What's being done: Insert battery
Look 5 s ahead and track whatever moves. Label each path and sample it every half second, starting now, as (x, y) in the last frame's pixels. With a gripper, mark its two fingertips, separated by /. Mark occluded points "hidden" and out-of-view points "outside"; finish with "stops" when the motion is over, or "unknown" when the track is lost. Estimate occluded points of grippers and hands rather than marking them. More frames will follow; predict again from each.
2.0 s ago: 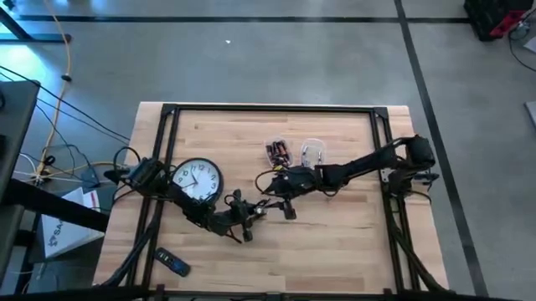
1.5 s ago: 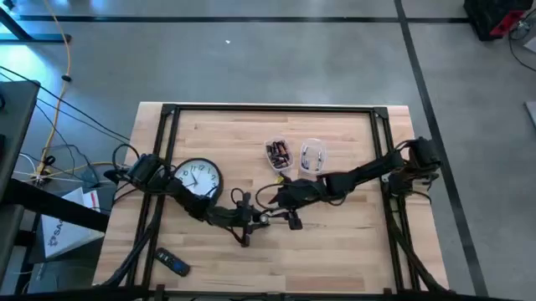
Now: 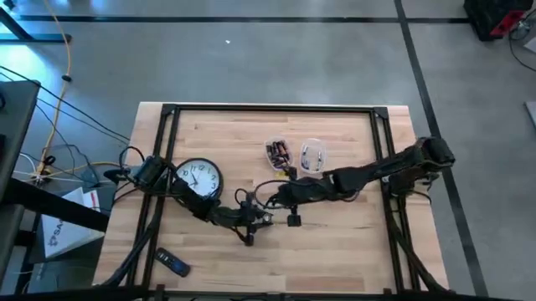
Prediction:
right gripper: (275, 208)/(273, 201) (283, 220)/(282, 216) (291, 217)/(291, 213) (306, 218)/(307, 208) (321, 220)/(323, 203) (329, 220)/(333, 199) (328, 219)/(332, 197) (327, 218)/(330, 194) (327, 217)/(329, 193) (327, 217)/(326, 192) (327, 217)/(324, 191)

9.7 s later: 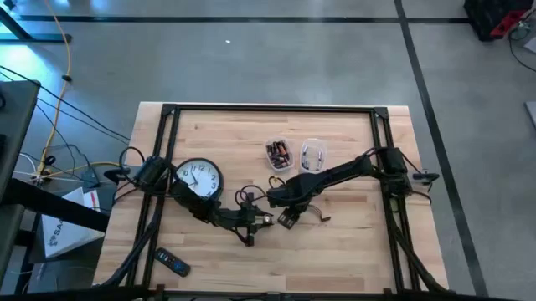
right gripper: (330, 218)/(320, 192) (332, 211)/(319, 192) (330, 210)/(321, 193) (330, 210)/(323, 196) (330, 209)/(325, 201) (330, 209)/(324, 201) (330, 209)/(324, 201) (330, 209)/(324, 201) (330, 209)/(324, 201) (307, 208)/(303, 200) (276, 208)/(276, 201)

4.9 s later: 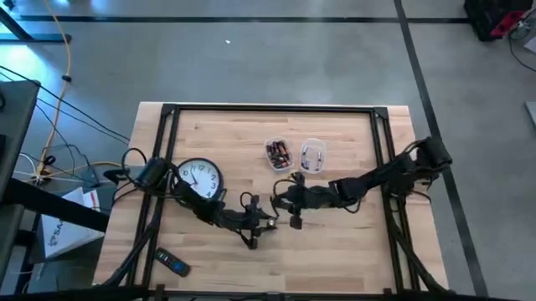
small black battery-powered device: (269, 222) (277, 218) (279, 217) stops
left gripper: (273, 227)/(274, 218) (281, 223)/(282, 213) (283, 223)/(284, 213) (282, 224)/(284, 214) (282, 224)/(284, 214) (282, 224)/(284, 214) (282, 224)/(284, 214) (283, 222)/(284, 212) stops
right gripper: (276, 206)/(276, 198) (279, 217)/(277, 210) (283, 221)/(279, 214) (283, 221)/(280, 214) (282, 220)/(280, 214) (283, 222)/(281, 215) (283, 221)/(281, 214) (284, 219)/(281, 212) stops

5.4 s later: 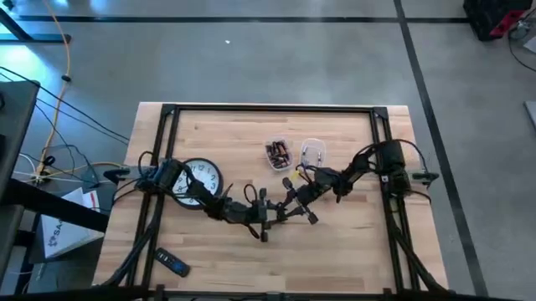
small black battery-powered device: (277, 214) (277, 213) (277, 212) (277, 211) (277, 210) (277, 210) (277, 209) (276, 206) (275, 205) stops
left gripper: (282, 219)/(282, 209) (282, 218)/(282, 208) (282, 217)/(281, 207) (282, 216)/(281, 206) (282, 215)/(281, 205) (282, 215)/(281, 205) (282, 214)/(280, 204) (281, 210)/(279, 201) (280, 208)/(278, 199) stops
right gripper: (283, 217)/(280, 210) (284, 214)/(280, 209) (282, 212)/(279, 206) (282, 212)/(279, 206) (282, 211)/(279, 205) (281, 210)/(278, 204) (280, 210)/(278, 204) (279, 208)/(277, 201) (278, 207)/(276, 199) stops

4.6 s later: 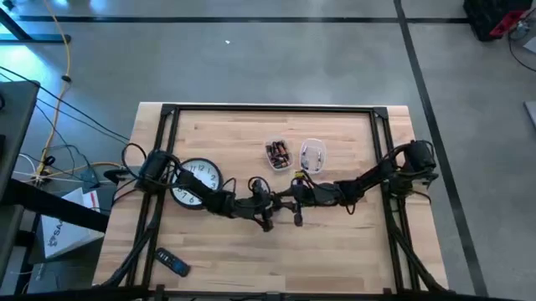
small black battery-powered device: (275, 201) (276, 201) (277, 201) (277, 201) (277, 206) (277, 211) (277, 217) stops
left gripper: (280, 205)/(276, 196) (281, 204)/(277, 196) (282, 204)/(278, 196) (282, 204)/(278, 196) (282, 208)/(278, 200) (282, 214)/(279, 205) (282, 221)/(280, 212) stops
right gripper: (276, 204)/(276, 196) (277, 204)/(278, 195) (278, 205)/(280, 195) (278, 204)/(282, 196) (279, 206)/(282, 198) (282, 217)/(284, 201) (282, 221)/(279, 206) (282, 221)/(277, 208) (281, 221)/(277, 210) stops

